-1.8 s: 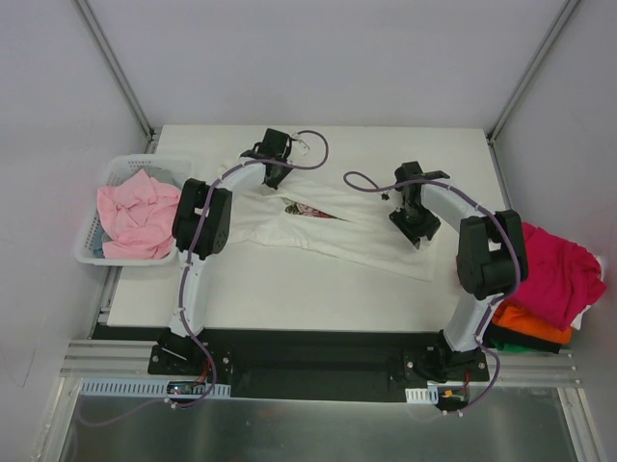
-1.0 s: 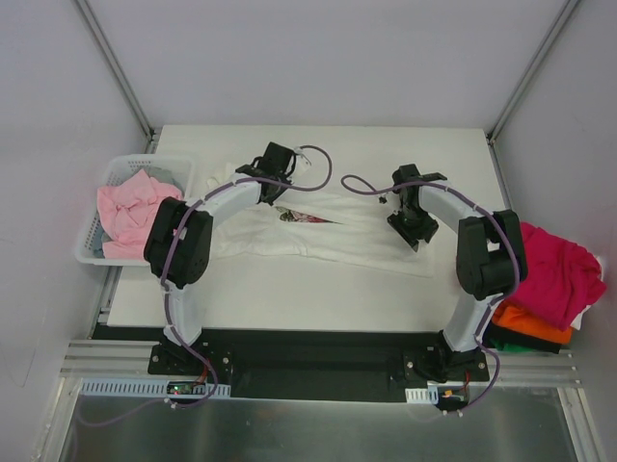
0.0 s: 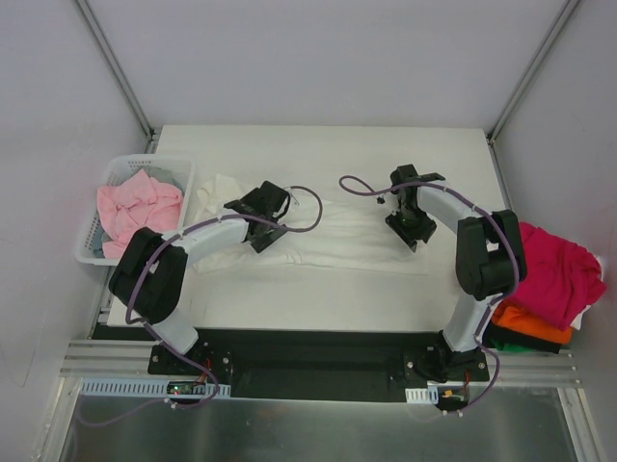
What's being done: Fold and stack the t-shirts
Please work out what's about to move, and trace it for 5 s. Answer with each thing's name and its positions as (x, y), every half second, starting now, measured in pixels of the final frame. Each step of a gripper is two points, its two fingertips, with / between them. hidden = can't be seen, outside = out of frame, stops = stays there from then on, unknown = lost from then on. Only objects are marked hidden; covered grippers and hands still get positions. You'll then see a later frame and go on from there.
robot's left gripper: (236, 215)/(254, 239) (240, 181)/(259, 204) (233, 185)/(249, 203) (229, 192)/(242, 206) (227, 201)/(231, 204) (223, 210)/(223, 210) (210, 234)/(210, 234) (183, 221)/(207, 244) (189, 191)/(217, 211) (210, 200)/(235, 220) (211, 206)/(233, 228)
robot's right gripper: (413, 250)/(423, 242) (413, 251)/(423, 243) (413, 252)/(423, 245) (413, 252)/(422, 245) (413, 252)/(422, 245) (413, 252)/(422, 245) (410, 255)/(419, 248) (409, 255)/(418, 248) (402, 246)/(417, 232) (400, 244)/(415, 229) (400, 250)/(417, 228)

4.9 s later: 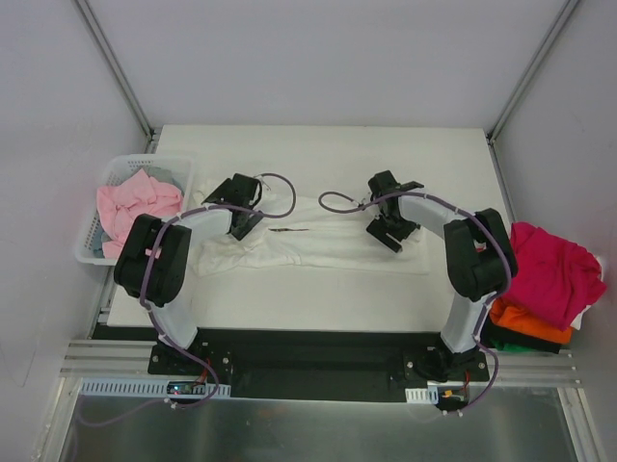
white t-shirt: (307, 232) (307, 231) (310, 228) (314, 224) (317, 221) (324, 219) (321, 218) stops
robot's left gripper: (211, 206)/(233, 228) (211, 205)/(232, 228) (216, 193)/(234, 216) (232, 170)/(247, 195) (259, 144)/(271, 169) (286, 136)/(295, 162) (306, 132)/(312, 159) (310, 127)/(316, 153) (307, 111)/(318, 137) (283, 68)/(302, 97) (186, 97)/(212, 121)
robot's right gripper: (400, 249)/(416, 228) (401, 250)/(416, 224) (397, 261)/(411, 234) (388, 278)/(396, 249) (370, 285)/(375, 255) (346, 299)/(344, 267) (316, 298)/(313, 267) (304, 293)/(301, 262) (299, 288)/(296, 257) (300, 271)/(302, 237) (341, 255)/(350, 221)

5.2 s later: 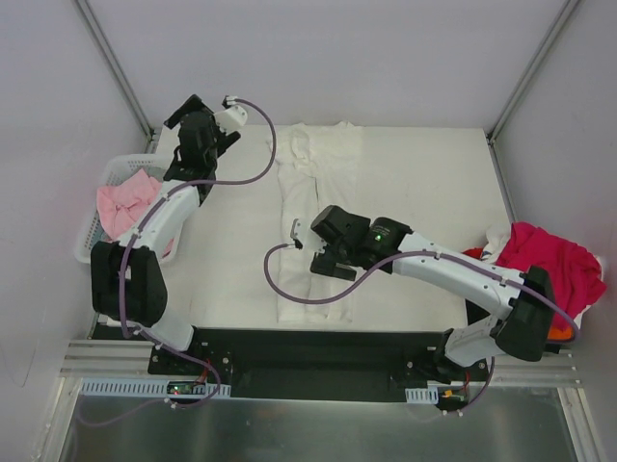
white t-shirt: (317, 218) (317, 218) (317, 218) (317, 218) (317, 218) (317, 218) (317, 221) (317, 224) (317, 220) (316, 205) (316, 202)
robot's left gripper: (179, 111)/(207, 134) (181, 163)/(208, 183) (181, 169)/(209, 188) (181, 176)/(209, 194) (182, 176)/(209, 195) (182, 180)/(209, 198) (181, 182)/(208, 201) (182, 184)/(210, 202) (187, 187)/(214, 205) stops
robot's right gripper: (342, 264)/(351, 229) (340, 310)/(340, 274) (330, 329)/(326, 295) (325, 332)/(321, 298) (325, 326)/(321, 293) (325, 323)/(321, 294) (321, 308)/(320, 305) (320, 314)/(320, 314) (311, 300)/(311, 300) (318, 259)/(318, 259) (327, 227)/(327, 227)

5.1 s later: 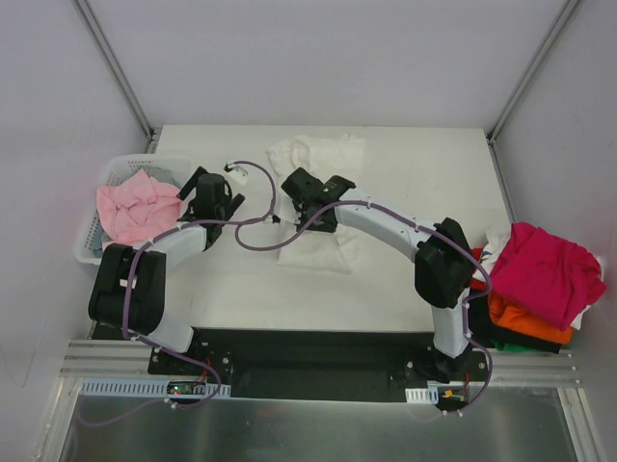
white t-shirt: (316, 201) (316, 199) (316, 197) (316, 197) (316, 197) (316, 197) (316, 197) (316, 197) (316, 197) (317, 199) (317, 220)
robot's left gripper: (189, 188)/(216, 205) (190, 188)/(217, 206) (190, 189)/(217, 207) (190, 190)/(217, 208) (191, 187)/(217, 205) (187, 171)/(214, 187) (178, 170)/(206, 185) (178, 172)/(206, 187) (179, 177)/(207, 192) stops
robot's right gripper: (329, 223)/(329, 223) (322, 223)/(322, 223) (320, 220)/(321, 208) (320, 202)/(323, 182) (329, 232)/(333, 203) (330, 271)/(333, 238) (329, 276)/(331, 245) (328, 269)/(331, 238) (328, 268)/(330, 241) (328, 254)/(328, 253) (327, 289)/(327, 288)

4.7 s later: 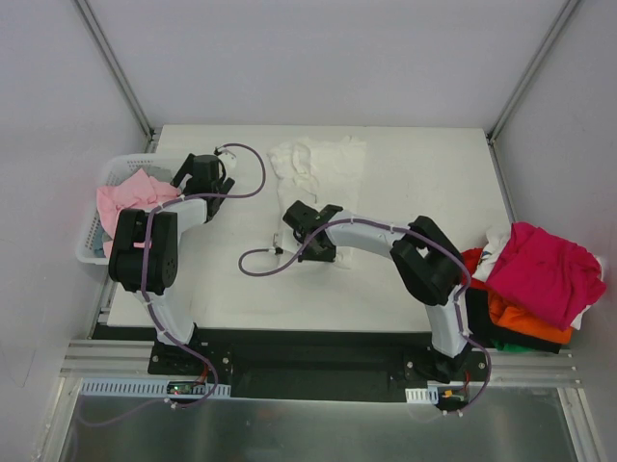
white t-shirt: (317, 200) (317, 232) (316, 236) (317, 221) (317, 218) stops
robot's left gripper: (179, 178)/(206, 194) (179, 179)/(206, 195) (179, 181)/(205, 197) (179, 185)/(205, 201) (179, 186)/(205, 202) (178, 186)/(204, 202) (178, 187)/(204, 203) (176, 185)/(202, 201) (174, 184)/(201, 199) (161, 180)/(190, 192) (155, 180)/(186, 190)
robot's right gripper: (328, 258)/(328, 258) (325, 302)/(325, 302) (324, 282)/(324, 282) (331, 223)/(331, 223) (330, 203)/(331, 202) (334, 198)/(334, 197) (332, 196)/(336, 178) (336, 184)/(342, 164) (338, 181)/(345, 160) (318, 194)/(326, 173) (311, 208)/(318, 187)

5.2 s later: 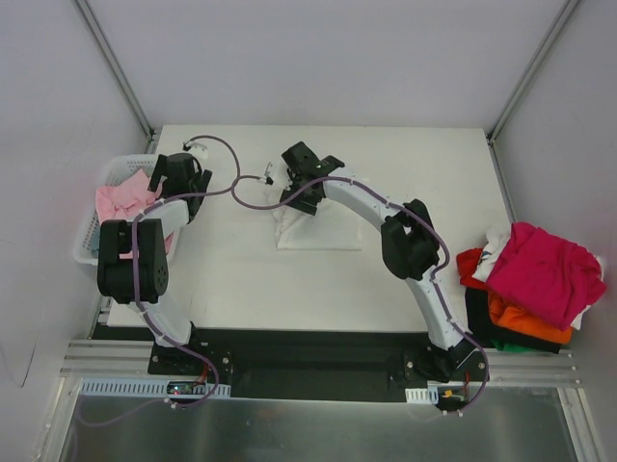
white t-shirt: (317, 213) (317, 204) (317, 204) (317, 204) (317, 204) (317, 204) (313, 199) (309, 197) (309, 199) (318, 206) (323, 211)
robot's left gripper: (155, 181)/(186, 191) (156, 182)/(187, 192) (185, 182)/(214, 196) (225, 166)/(252, 183) (259, 166)/(285, 182) (281, 167)/(305, 183) (270, 164)/(294, 181) (271, 164)/(291, 185) (275, 167)/(292, 191) (279, 172)/(295, 198) (292, 182)/(305, 209)
robot's right gripper: (310, 208)/(317, 187) (308, 198)/(316, 176) (322, 189)/(332, 165) (336, 180)/(348, 156) (365, 186)/(378, 164) (379, 200)/(393, 178) (389, 197)/(406, 175) (382, 215)/(403, 195) (373, 200)/(395, 197) (359, 197)/(375, 206) (369, 191)/(382, 203)

